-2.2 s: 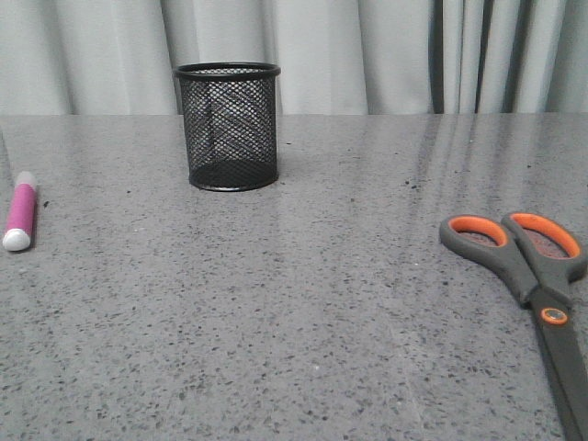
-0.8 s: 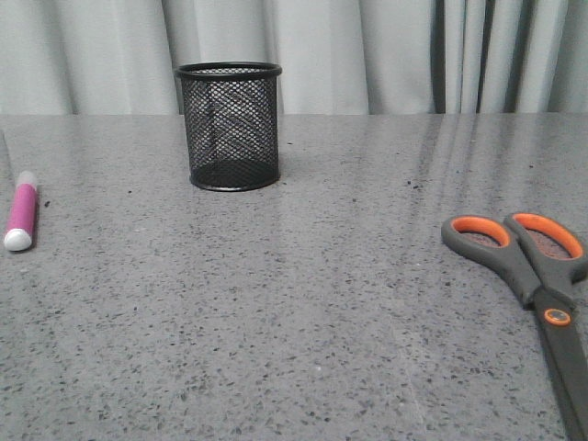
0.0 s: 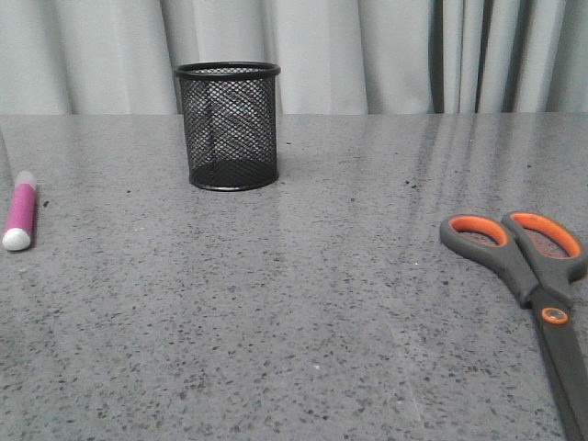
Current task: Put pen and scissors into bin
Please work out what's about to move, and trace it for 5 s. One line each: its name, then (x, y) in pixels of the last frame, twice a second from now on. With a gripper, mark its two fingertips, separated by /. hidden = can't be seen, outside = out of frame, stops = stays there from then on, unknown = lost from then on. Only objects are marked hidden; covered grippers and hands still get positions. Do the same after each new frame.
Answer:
pink pen: (21, 211) (21, 211) (17, 210) (28, 168) (118, 6) (232, 33) (237, 71) (232, 104) (231, 110) stops
robot's left gripper: outside outside outside/(34, 181) (30, 197)/(41, 194) outside outside (254, 17)/(263, 15) outside outside stops
robot's right gripper: outside outside outside outside outside outside outside outside (499, 50)/(570, 63) (498, 198)/outside (508, 274)/outside

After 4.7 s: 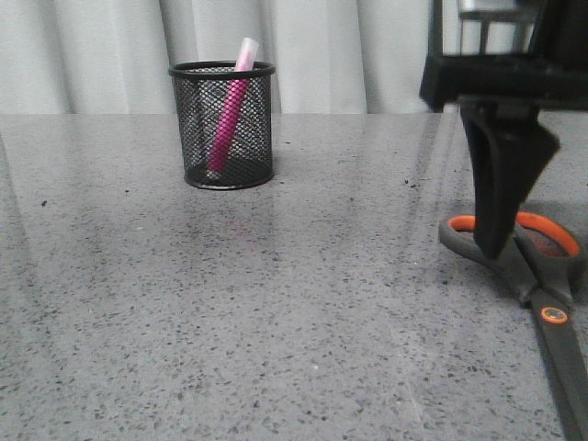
pink pen: (231, 110) (231, 110) (231, 110) (231, 110) (231, 110) (228, 110) (224, 109) (221, 109) (191, 100) (212, 104) (219, 106)
grey and orange scissors: (540, 294) (539, 294) (508, 250) (408, 156) (266, 35) (228, 32) (222, 47) (211, 55) (167, 64) (178, 59) (183, 57)
black mesh pen cup: (225, 125) (225, 125) (225, 125) (225, 125) (225, 125) (225, 125) (225, 125) (225, 125) (216, 114) (229, 120) (232, 122)
robot's right gripper: (503, 234)/outside (511, 286)/outside (543, 294)/(586, 295) outside outside (212, 16)/(233, 15) (206, 16)/(233, 16) outside outside outside outside

